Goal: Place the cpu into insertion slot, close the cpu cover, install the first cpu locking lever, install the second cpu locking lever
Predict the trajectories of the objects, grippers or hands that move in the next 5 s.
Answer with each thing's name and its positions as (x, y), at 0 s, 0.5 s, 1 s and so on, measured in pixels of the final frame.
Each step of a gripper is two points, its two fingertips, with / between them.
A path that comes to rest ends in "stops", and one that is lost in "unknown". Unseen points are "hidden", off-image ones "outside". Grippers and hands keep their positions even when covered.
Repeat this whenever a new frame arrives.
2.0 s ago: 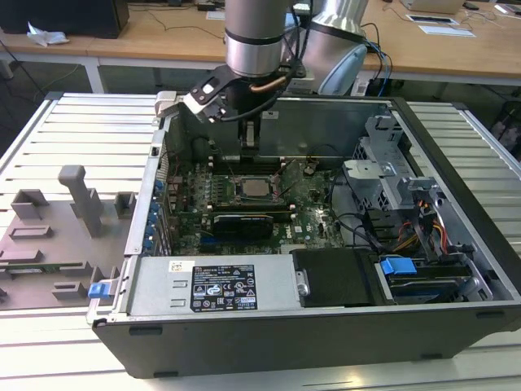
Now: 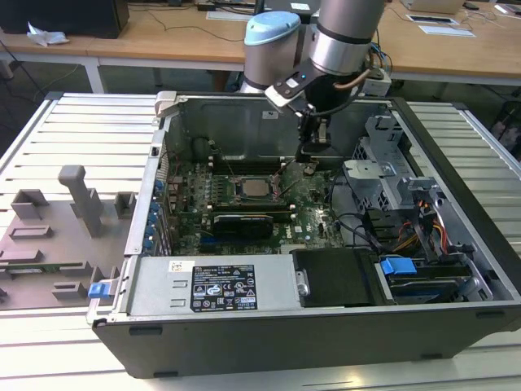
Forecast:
metal CPU socket cover: (285, 178) (285, 178) (282, 178) (276, 177) (268, 181) (260, 185) stops
CPU locking lever: (287, 190) (287, 190) (286, 189) (283, 188) (282, 188) (281, 187) (279, 186) (278, 186) stops
gripper: (299, 161)/(299, 161) (309, 169)/(309, 168) (299, 171)/(299, 171) (291, 172)/(291, 171) (286, 172)/(286, 171) (283, 172)/(283, 171) (281, 172)/(281, 171) (279, 172)/(279, 171) (276, 172)/(276, 171) stops

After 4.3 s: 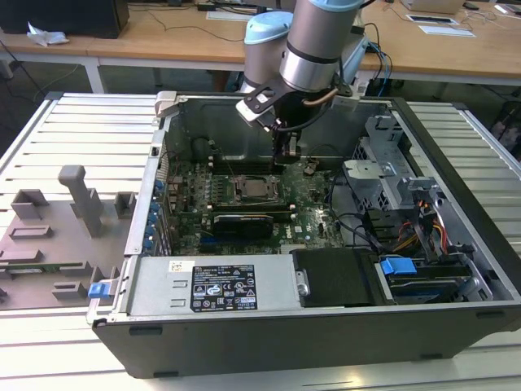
CPU locking lever: (277, 186) (276, 186) (274, 186) (273, 186) (271, 186) (269, 186) (267, 187) (264, 188) (261, 191) (259, 195) (257, 198)
gripper: (276, 172)/(276, 171) (274, 172)/(274, 171) (271, 172)/(271, 171) (268, 172)/(268, 171) (266, 172)/(266, 171) (263, 172)/(262, 171) (258, 173)/(258, 173) (251, 177)/(251, 177) (244, 182)/(244, 182) (240, 185)/(240, 185) (238, 186)/(238, 186)

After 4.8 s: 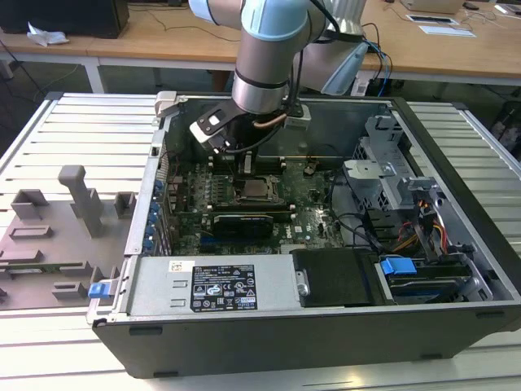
gripper: (239, 186)/(239, 186) (238, 187)/(238, 187) (243, 188)/(243, 187) (254, 188)/(254, 188) (257, 185)/(257, 185) (258, 173)/(258, 173) (259, 163)/(259, 163) (259, 163)/(259, 163) (259, 163)/(259, 163) (268, 164)/(268, 164) (270, 164)/(270, 164)

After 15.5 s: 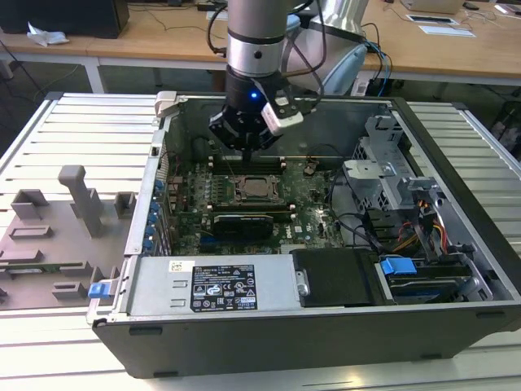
CPU locking lever: (228, 165) (228, 165) (228, 165) (228, 165) (232, 164) (238, 164) (246, 167) (252, 170) stops
gripper: (247, 166)/(247, 166) (228, 166)/(228, 166) (215, 161)/(214, 161) (215, 156)/(215, 156) (222, 154)/(222, 154) (234, 154)/(234, 154) (237, 156)/(236, 156) (237, 161)/(236, 161) (239, 166)/(238, 166) (246, 170)/(246, 170) (255, 172)/(255, 172)

